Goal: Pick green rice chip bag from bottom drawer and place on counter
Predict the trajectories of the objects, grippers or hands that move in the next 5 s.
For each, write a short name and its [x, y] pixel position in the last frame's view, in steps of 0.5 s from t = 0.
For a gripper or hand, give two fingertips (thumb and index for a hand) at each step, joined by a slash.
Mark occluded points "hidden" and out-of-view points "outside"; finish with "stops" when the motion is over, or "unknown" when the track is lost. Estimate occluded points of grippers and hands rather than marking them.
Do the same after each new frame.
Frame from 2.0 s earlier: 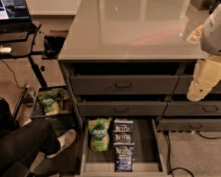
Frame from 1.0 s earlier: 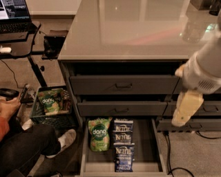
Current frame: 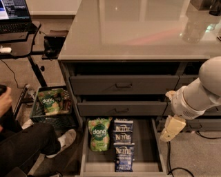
robot gripper: [163, 140]/[166, 94] [154, 142]/[159, 100] [142, 142]/[147, 104] [135, 142]/[140, 107] [132, 143]/[138, 110] [128, 144]/[135, 113] [122, 145]/[130, 116] [120, 145]/[127, 117] [116, 143]/[124, 118] [112, 142]/[121, 118] [109, 142]/[117, 118]
human hand: [9, 88]/[3, 91] [16, 87]/[5, 93] [20, 88]/[6, 94] [10, 93]/[3, 94] [4, 98]/[1, 92] [3, 95]/[0, 87] outside outside outside outside outside

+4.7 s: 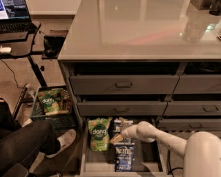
robot gripper: [110, 142]/[119, 118] [108, 141]/[116, 118] [105, 141]/[112, 118] [103, 140]/[110, 118] [102, 139]/[110, 118] [101, 138]/[109, 118] [101, 138]/[109, 119] [101, 136]/[108, 121] [101, 135]/[106, 123] [101, 135]/[105, 125] [101, 135]/[105, 125]

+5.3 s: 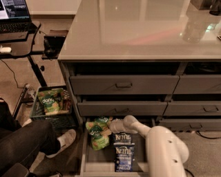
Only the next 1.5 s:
robot gripper: [101, 134]/[105, 124] [103, 131]/[105, 122] [104, 130]/[106, 121] [103, 134]/[106, 124]

